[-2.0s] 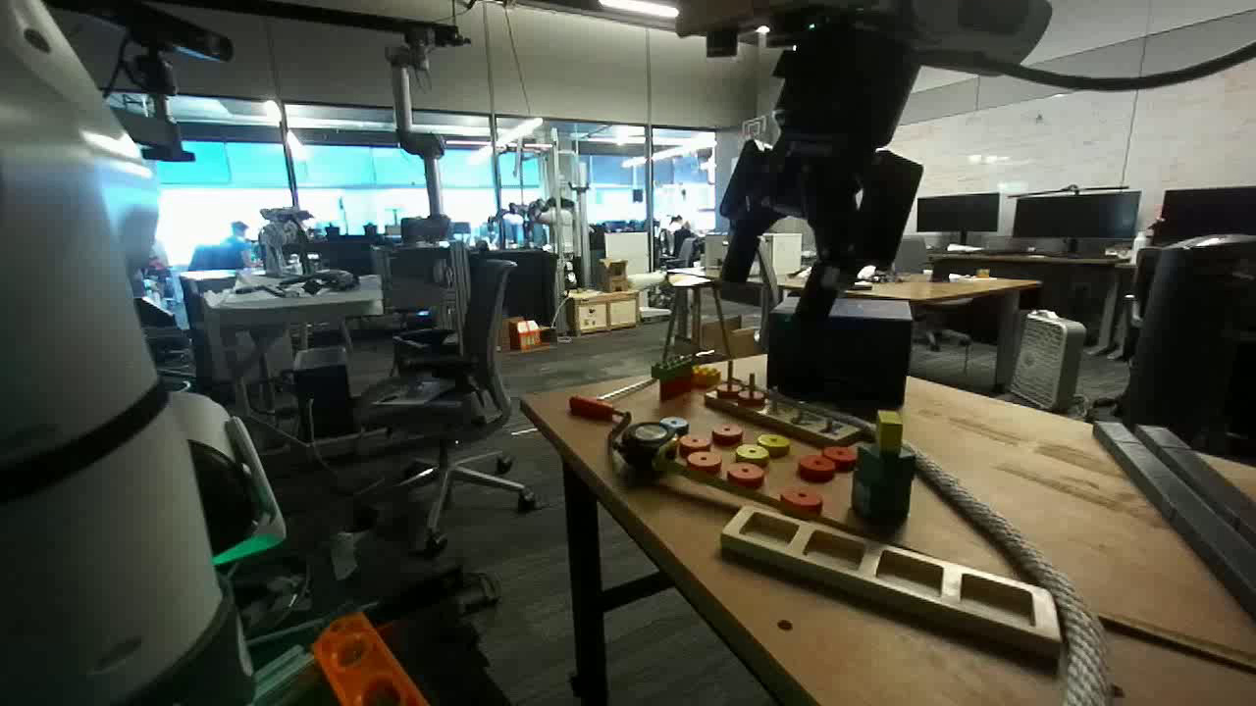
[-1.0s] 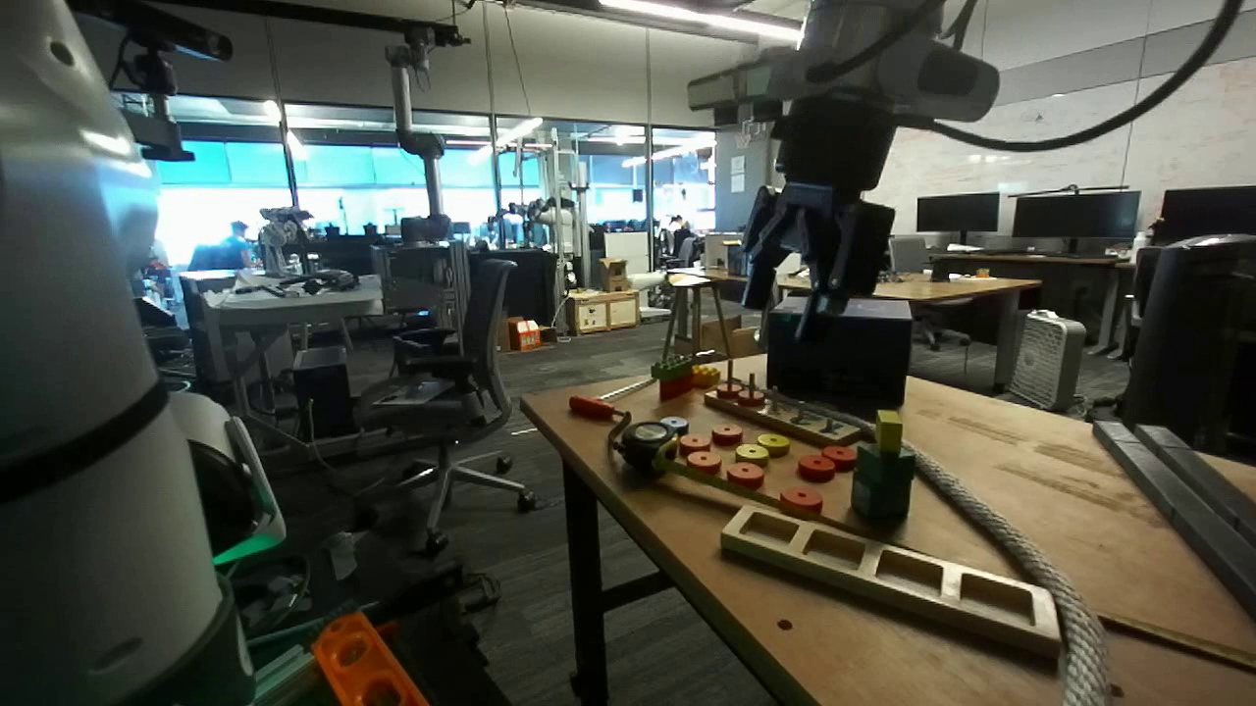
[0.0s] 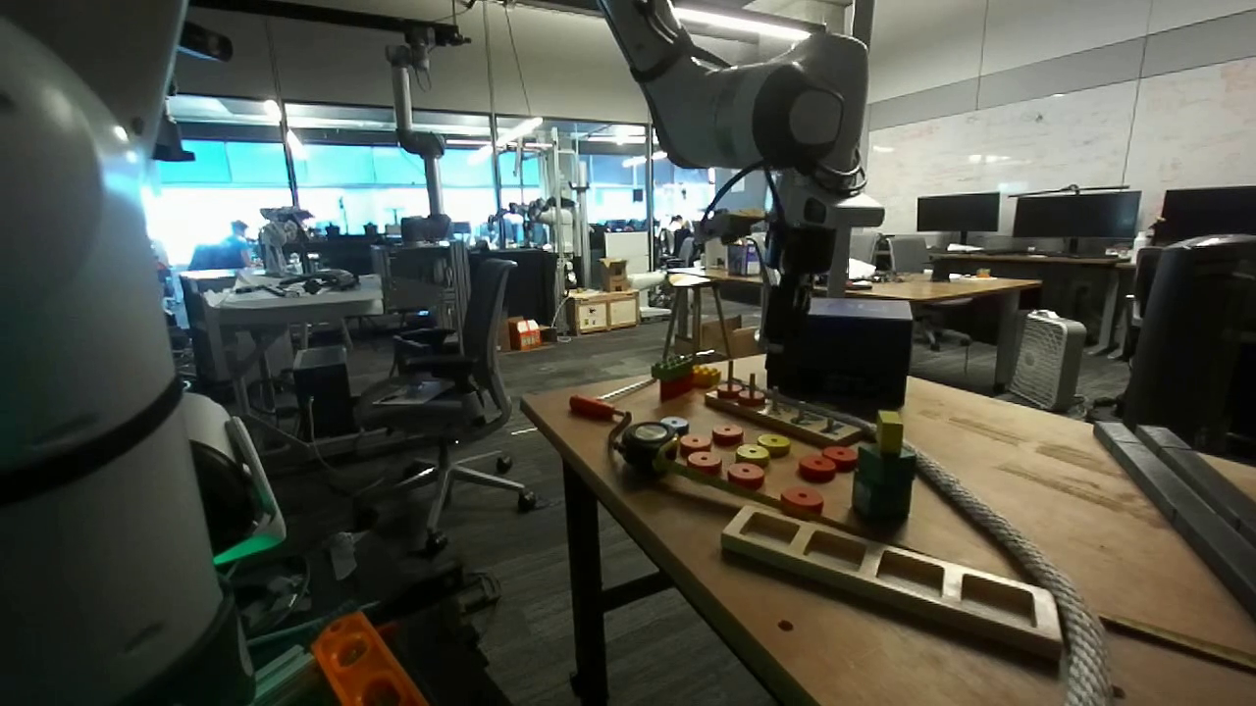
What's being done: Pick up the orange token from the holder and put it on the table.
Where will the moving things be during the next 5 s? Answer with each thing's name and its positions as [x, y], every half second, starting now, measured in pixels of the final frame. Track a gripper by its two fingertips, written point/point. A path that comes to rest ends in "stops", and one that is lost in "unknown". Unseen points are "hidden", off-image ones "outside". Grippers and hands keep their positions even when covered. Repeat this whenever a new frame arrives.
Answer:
orange ring token: [752, 400] [752, 400] [752, 400] [752, 400] [752, 400] [754, 397] [757, 390] [755, 384] stops
gripper: [775, 371]/[790, 350] [773, 386]/[802, 364] [757, 409]/[787, 389] [748, 405]/[777, 385] [746, 402]/[774, 382] [749, 403]/[768, 390] [753, 400]/[766, 391] [751, 392]/[763, 383] [748, 383]/[761, 375] stops

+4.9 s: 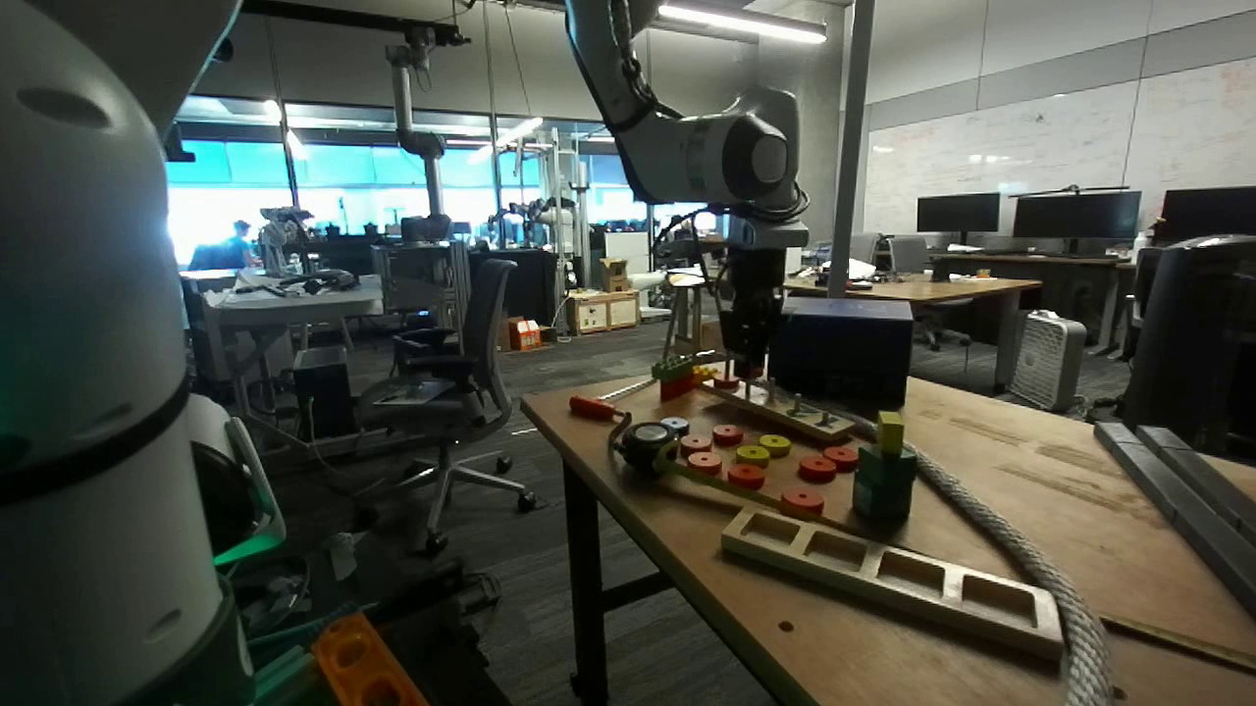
orange ring token: [750, 373] [758, 384] [748, 379] [734, 369] [723, 369] [716, 384] [717, 405] [720, 418] stops
gripper: [743, 377]/[756, 369] [755, 391]/[766, 382] [740, 385]/[750, 376] [733, 375]/[741, 365] [727, 373]/[736, 364] [712, 395]/[720, 386] [715, 414]/[722, 404] [718, 430]/[726, 413] [713, 423]/[723, 401] [688, 364]/[694, 350] [639, 312]/[640, 316]

